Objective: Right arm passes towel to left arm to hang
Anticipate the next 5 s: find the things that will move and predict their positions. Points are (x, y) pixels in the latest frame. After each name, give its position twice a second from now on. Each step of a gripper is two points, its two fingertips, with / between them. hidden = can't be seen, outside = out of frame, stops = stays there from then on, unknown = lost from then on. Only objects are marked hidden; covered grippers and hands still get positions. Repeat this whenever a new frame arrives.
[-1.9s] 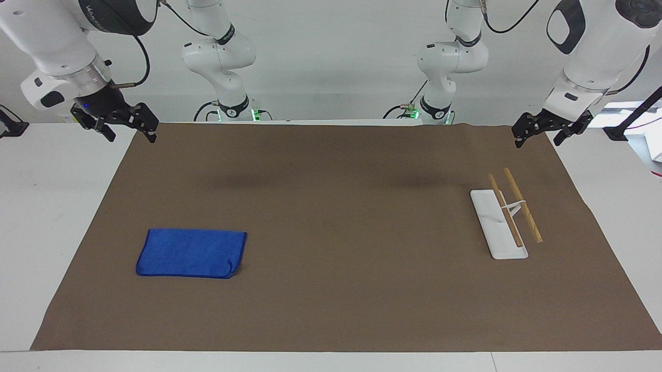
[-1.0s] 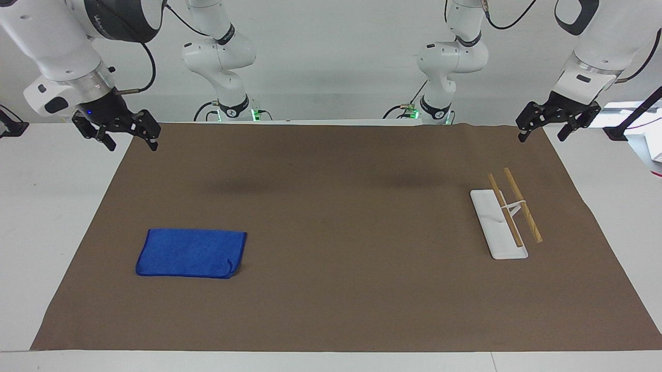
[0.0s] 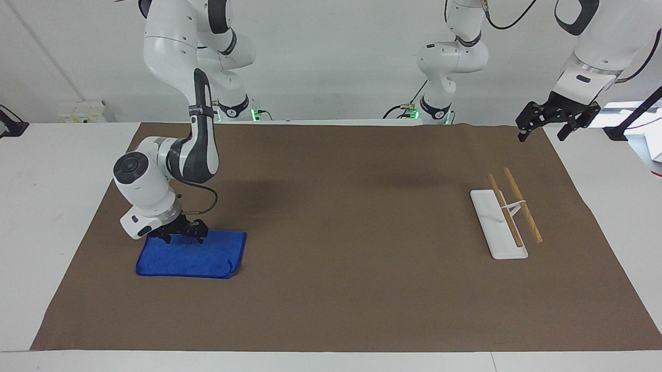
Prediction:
blue towel: (191, 253) (191, 253) (190, 253) (198, 250) (226, 242) (280, 221) (342, 202) (388, 192) stops
robot's left gripper: (523, 139)/(560, 137) (523, 139)/(560, 137) (523, 139)/(560, 137) (523, 139)/(560, 137) (523, 139)/(560, 137) (524, 135)/(559, 133) (510, 152)/(534, 139) (454, 173)/(460, 151) (429, 185)/(431, 166) (416, 186)/(419, 170) (416, 189)/(418, 179)
robot's right gripper: (170, 241)/(200, 241) (174, 238)/(202, 238) (177, 239)/(200, 238) (190, 238)/(192, 238) (205, 225)/(207, 225) (275, 203)/(277, 204) (335, 184)/(336, 184) (384, 172)/(385, 173) stops

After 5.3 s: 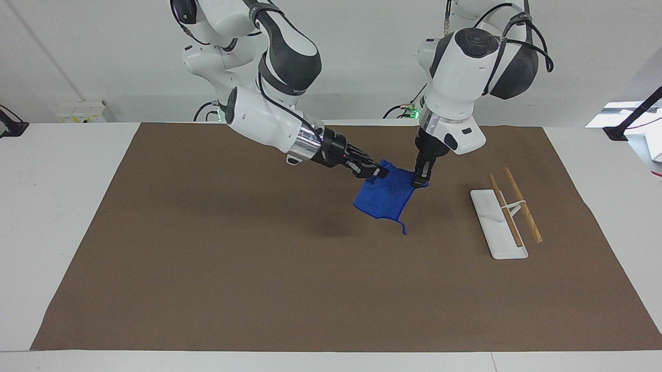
blue towel: (387, 191) (389, 190) (405, 198) (412, 203) (437, 205) (471, 213) (508, 218) (520, 219) (528, 216) (529, 217) (525, 220)
robot's left gripper: (416, 188)/(417, 182) (419, 184)/(419, 184) (420, 185)/(420, 184) (432, 185)/(432, 185) (459, 185)/(460, 185) (502, 192)/(502, 192) (551, 199)/(552, 198) (573, 200)/(573, 200) (587, 197)/(587, 197) (585, 200)/(585, 200) (574, 202)/(575, 202)
robot's right gripper: (384, 173)/(385, 174) (384, 173)/(385, 174) (377, 169)/(386, 179) (294, 207)/(315, 215) (171, 211)/(202, 212) (102, 157)/(142, 163) (98, 127)/(139, 132) (111, 125)/(152, 129) stops

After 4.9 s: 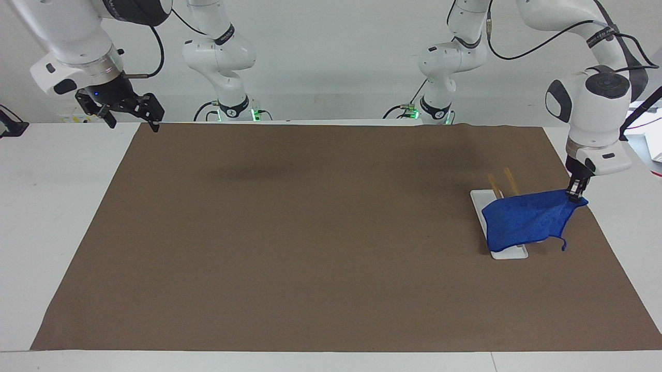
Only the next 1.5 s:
robot's left gripper: (577, 201)/(577, 200) (570, 205)/(573, 199) (571, 206)/(582, 186) (553, 183)/(571, 163)

